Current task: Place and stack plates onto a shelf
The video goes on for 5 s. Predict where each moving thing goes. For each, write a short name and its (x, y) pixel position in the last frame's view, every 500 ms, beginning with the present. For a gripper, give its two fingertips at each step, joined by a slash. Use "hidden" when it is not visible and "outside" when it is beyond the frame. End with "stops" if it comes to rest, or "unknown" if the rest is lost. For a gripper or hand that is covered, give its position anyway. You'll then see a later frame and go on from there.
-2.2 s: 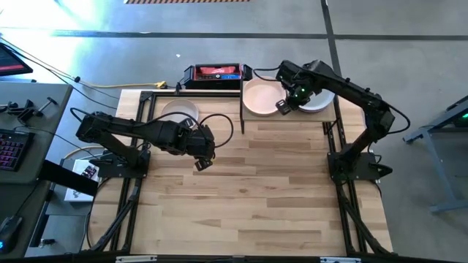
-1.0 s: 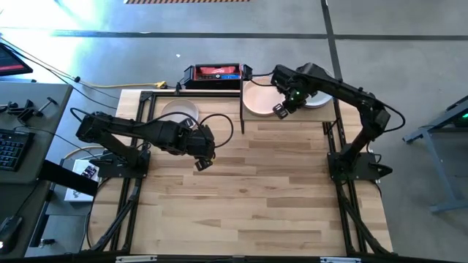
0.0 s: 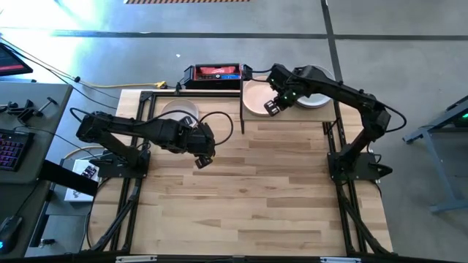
taupe plate: (180, 115) (180, 115) (180, 116) (180, 116) (179, 116) (179, 117) (177, 119) (178, 125) (192, 130) (211, 135) (221, 134)
robot's left gripper: (203, 139)/(206, 144) (203, 139)/(206, 144) (191, 135)/(194, 140) (179, 134)/(182, 138) (185, 132)/(187, 135) (181, 132)/(184, 136) (182, 135)/(183, 136) (184, 139)/(184, 139) (187, 151)/(187, 151) (198, 153)/(198, 153) (205, 148)/(205, 148)
robot's right gripper: (279, 106)/(280, 106) (282, 107)/(283, 106) (278, 115)/(279, 114) (280, 136)/(281, 135) (280, 145)/(281, 145) (280, 145)/(280, 144) (279, 144)/(279, 143) (272, 141)/(272, 140) (267, 139)/(268, 138) (251, 131)/(255, 127) (245, 125)/(250, 122)

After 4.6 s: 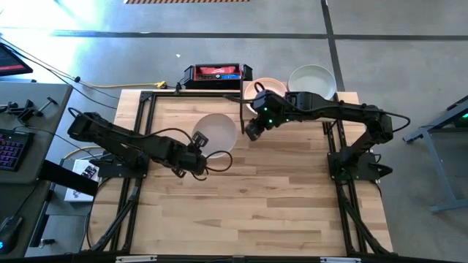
taupe plate: (215, 136) (223, 134) (225, 131) (226, 131) (228, 129) (234, 126) (241, 123) (250, 114) (259, 103) (267, 94) (266, 95)
robot's left gripper: (201, 152)/(201, 152) (206, 148)/(206, 148) (208, 145)/(208, 145) (210, 145)/(210, 145) (212, 144)/(211, 145) (214, 147)/(213, 151) (215, 144)/(214, 149) stops
robot's right gripper: (248, 129)/(252, 125) (246, 124)/(250, 121) (245, 127)/(250, 124) (247, 125)/(248, 124) (249, 124)/(249, 124) (250, 121)/(250, 121) (257, 115)/(257, 115) (273, 92)/(273, 92) (286, 85)/(286, 85) (287, 90)/(287, 90) (287, 89)/(287, 89)

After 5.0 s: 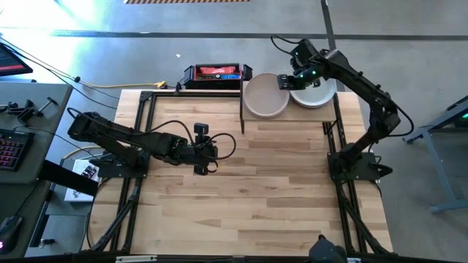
robot's left gripper: (217, 142)/(217, 148) (217, 142)/(217, 148) (217, 142)/(217, 147) (217, 140)/(217, 146) (216, 140)/(217, 146) (201, 131)/(203, 137) (180, 117)/(182, 123) (169, 115)/(172, 120) stops
robot's right gripper: (287, 89)/(287, 89) (286, 89)/(287, 89) (283, 88)/(287, 87) (283, 99)/(289, 98) (284, 107)/(289, 106) (291, 119)/(295, 114) (308, 114)/(310, 109) (303, 121)/(307, 116) (304, 111)/(308, 106) (307, 108)/(311, 103) (310, 116)/(314, 111)

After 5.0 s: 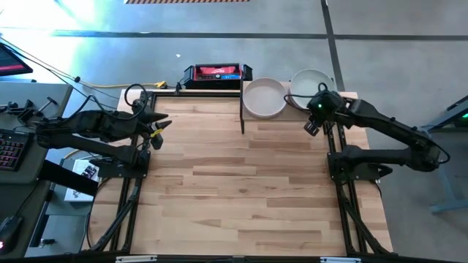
robot's left gripper: (169, 116)/(172, 121) (169, 115)/(172, 120) (167, 119)/(170, 124) (174, 128)/(176, 132) (181, 137)/(183, 140) (184, 141)/(185, 145) (181, 135)/(183, 139) (181, 135)/(183, 138) (178, 131)/(180, 135) stops
robot's right gripper: (310, 116)/(314, 111) (310, 111)/(314, 106) (297, 121)/(300, 116) (285, 127)/(286, 122) (280, 137)/(282, 133) (282, 143)/(284, 139) (283, 144)/(284, 140) (285, 143)/(286, 139) (293, 136)/(294, 132) (298, 133)/(298, 129) (297, 134)/(297, 130)

